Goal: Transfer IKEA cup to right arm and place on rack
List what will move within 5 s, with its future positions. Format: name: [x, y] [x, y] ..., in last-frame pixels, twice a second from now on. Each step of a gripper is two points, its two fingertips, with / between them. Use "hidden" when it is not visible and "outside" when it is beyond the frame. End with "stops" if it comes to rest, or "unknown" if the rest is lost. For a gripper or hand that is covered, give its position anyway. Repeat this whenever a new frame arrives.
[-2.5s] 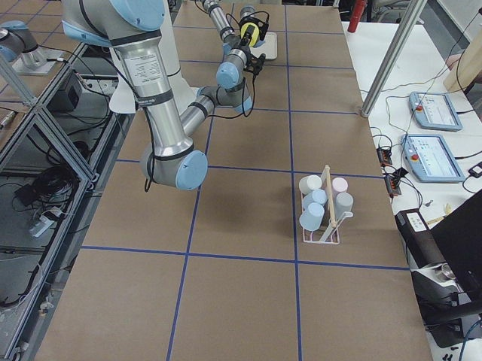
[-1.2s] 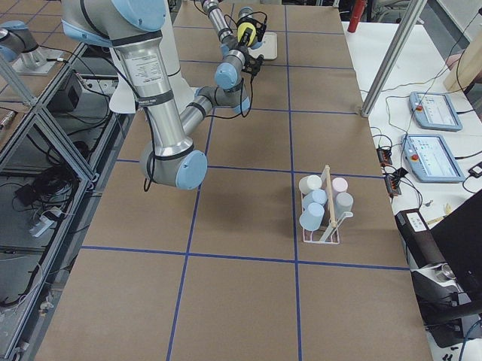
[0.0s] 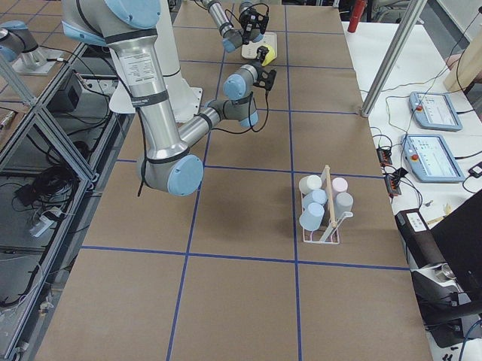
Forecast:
yellow cup: [267, 53] [294, 87] [321, 121] [345, 153] [348, 173] [350, 193] [351, 209] [350, 211] [348, 213] stops
robot's left gripper: [248, 41]/[253, 22] [257, 41]/[261, 22] [259, 44]/[262, 25] [260, 45]/[263, 27] stops
robot's right gripper: [267, 51]/[263, 65] [296, 84]/[293, 99] [327, 108]/[326, 123] [347, 142]/[349, 157] [367, 177]/[370, 194] [360, 194]/[361, 211] [358, 198]/[360, 215] [356, 202]/[358, 219] [354, 202]/[356, 219] stops

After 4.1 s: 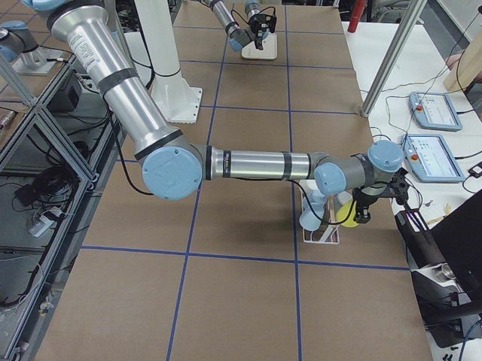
robot's left gripper: [261, 48]/[264, 31] [261, 48]/[264, 31] [261, 48]/[264, 31] [261, 47]/[264, 30] [266, 46]/[268, 29] [280, 40]/[279, 29] [294, 19]/[289, 18] outside outside outside outside
robot's right gripper: [354, 202]/[356, 219] [352, 202]/[354, 219] [351, 203]/[353, 220] [350, 201]/[352, 223] [354, 188]/[356, 211] [337, 171]/[339, 194] [316, 173]/[318, 197] [305, 180]/[308, 203] [296, 196]/[303, 220] [281, 207]/[288, 232] [274, 205]/[281, 230]

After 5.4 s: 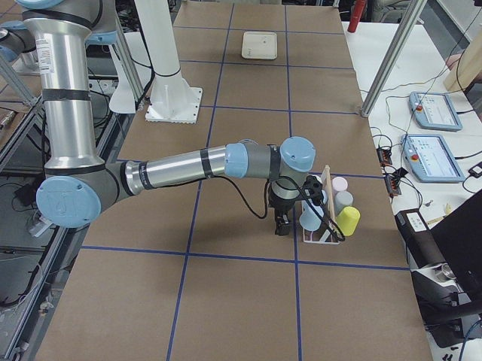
robot's right gripper: [272, 208]/[278, 232] [270, 208]/[276, 233] [267, 211]/[272, 236] stops

